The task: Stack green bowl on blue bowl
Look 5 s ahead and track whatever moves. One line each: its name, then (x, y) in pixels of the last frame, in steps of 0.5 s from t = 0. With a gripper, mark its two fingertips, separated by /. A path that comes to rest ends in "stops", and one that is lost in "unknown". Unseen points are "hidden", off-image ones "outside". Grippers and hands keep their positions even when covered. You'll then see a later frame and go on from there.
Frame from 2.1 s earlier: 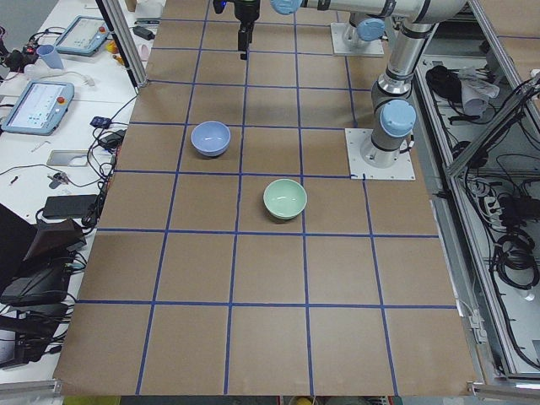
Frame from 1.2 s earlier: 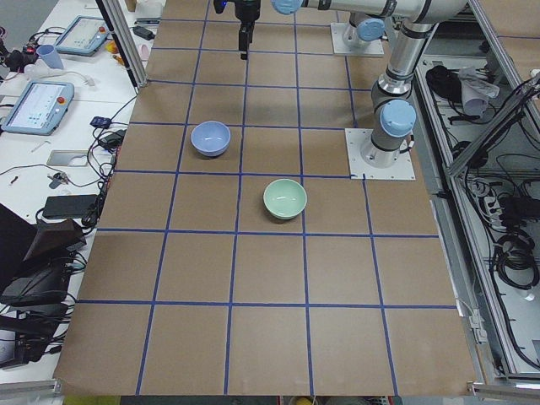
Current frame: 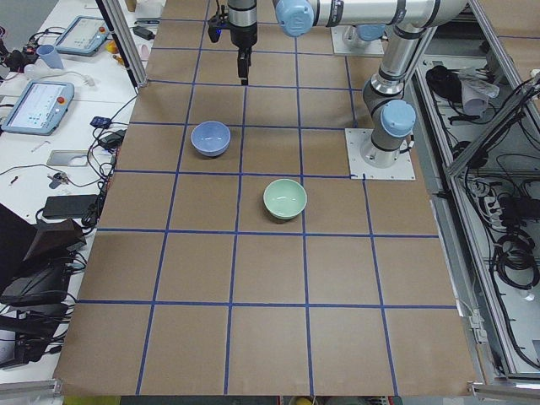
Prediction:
black robot gripper: (245, 85)/(244, 76) (252, 127)/(252, 117) (260, 170)/(259, 158) (267, 202)/(267, 190) (273, 223)/(273, 210) (277, 228)/(277, 214) (281, 230)/(281, 216) (285, 232)/(285, 218) stops

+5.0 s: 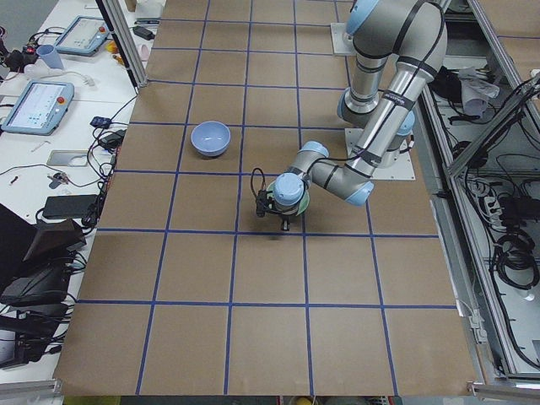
green bowl: (288, 198) (287, 196) (287, 195) (285, 191) (277, 179) (261, 163) (244, 146) (228, 131) (216, 130) (208, 129) (206, 130)
black robot gripper: (285, 228)/(285, 216) (285, 227)/(285, 214) (285, 225)/(285, 213) (283, 223)/(283, 210) (275, 213)/(275, 200) (257, 194)/(257, 182) (239, 175)/(239, 164) (222, 158)/(222, 148) (211, 156)/(212, 146) (204, 153)/(205, 144) (203, 152)/(204, 142)

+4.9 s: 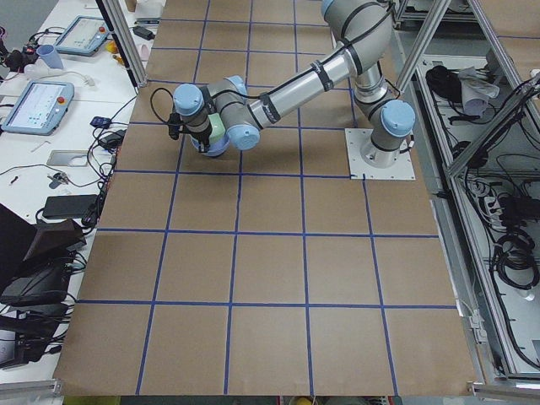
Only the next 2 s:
black robot gripper: (202, 152)/(203, 143) (203, 152)/(204, 142) (204, 148)/(204, 138) (205, 142)/(205, 132) (218, 99)/(217, 90)

